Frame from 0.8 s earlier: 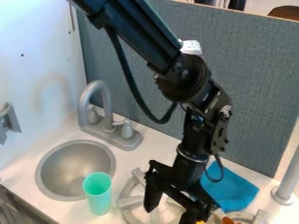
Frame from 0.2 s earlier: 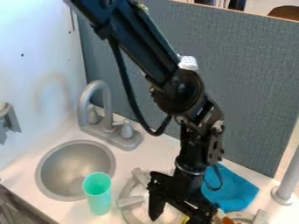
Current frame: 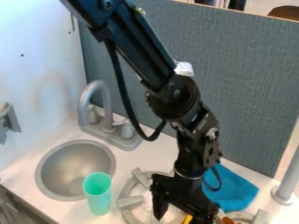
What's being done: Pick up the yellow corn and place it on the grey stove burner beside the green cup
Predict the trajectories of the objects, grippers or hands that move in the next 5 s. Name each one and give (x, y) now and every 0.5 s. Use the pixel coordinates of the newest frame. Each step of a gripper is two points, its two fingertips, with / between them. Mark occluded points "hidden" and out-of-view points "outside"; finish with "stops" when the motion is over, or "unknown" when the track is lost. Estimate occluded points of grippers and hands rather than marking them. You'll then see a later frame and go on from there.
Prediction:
yellow corn cob: (187, 222) (187, 222) (187, 222) (186, 222) (180, 221) (165, 211) (153, 194) (150, 193) stops
black robot gripper: (157, 220)/(193, 222) (168, 222)/(204, 222) (173, 222)/(209, 222) (173, 222)/(202, 222) (169, 219)/(193, 222) (155, 205)/(180, 217) (143, 192)/(166, 201) (140, 192)/(162, 201) (136, 192)/(163, 202) (157, 179)/(185, 189) (193, 168)/(221, 181)

